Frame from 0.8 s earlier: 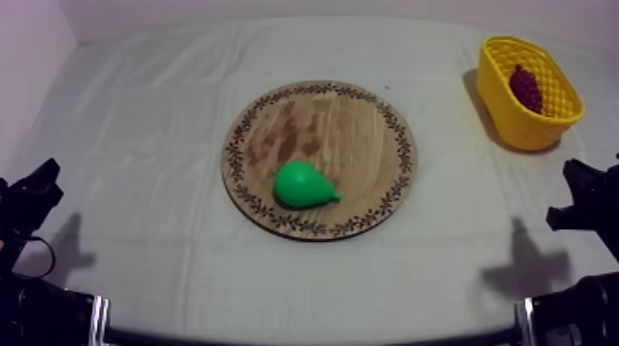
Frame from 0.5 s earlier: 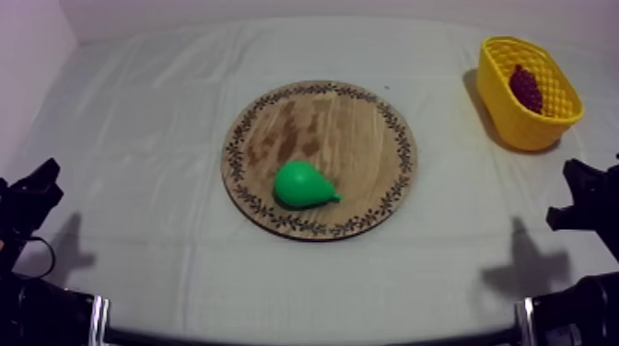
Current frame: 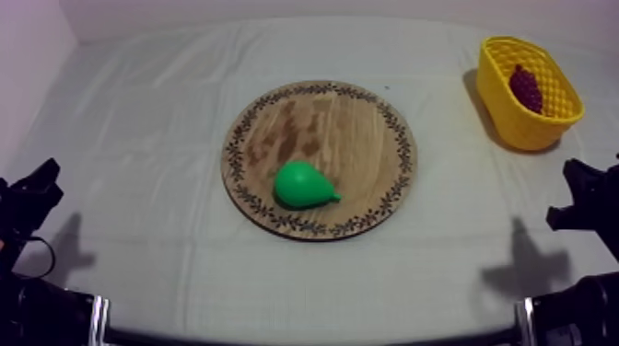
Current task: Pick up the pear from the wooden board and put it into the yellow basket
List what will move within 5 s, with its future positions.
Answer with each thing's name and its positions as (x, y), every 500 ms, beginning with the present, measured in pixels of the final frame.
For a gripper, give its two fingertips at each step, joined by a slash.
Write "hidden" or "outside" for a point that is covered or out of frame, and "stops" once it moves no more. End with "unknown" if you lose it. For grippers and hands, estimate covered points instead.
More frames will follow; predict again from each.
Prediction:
robot's right gripper: (572, 169)/(573, 169) (572, 169)/(573, 169) (575, 169)/(576, 168) (583, 140)/(584, 139) (567, 57)/(569, 54) (466, 0)/outside (361, 49)/(363, 33) (315, 111)/(319, 87) (289, 137)/(300, 99) (298, 163)/(314, 92) (300, 189)/(312, 122)

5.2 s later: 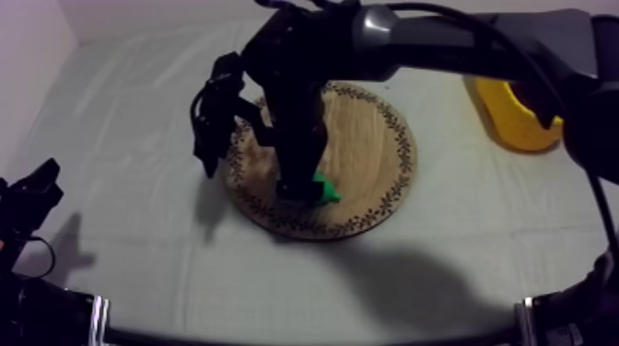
green toy pear: (305, 186) (303, 184) (313, 141) (330, 69) (409, 21) (489, 19) (509, 65) (528, 110) stops
robot's right gripper: (302, 193)/(314, 130) (311, 199)/(321, 143) (309, 192)/(315, 153) (316, 118)/(326, 79) (398, 7)/outside outside (529, 51)/(561, 45) (511, 90)/(553, 80) (512, 50)/(555, 39) (540, 58)/(578, 50) (545, 143)/(569, 132)

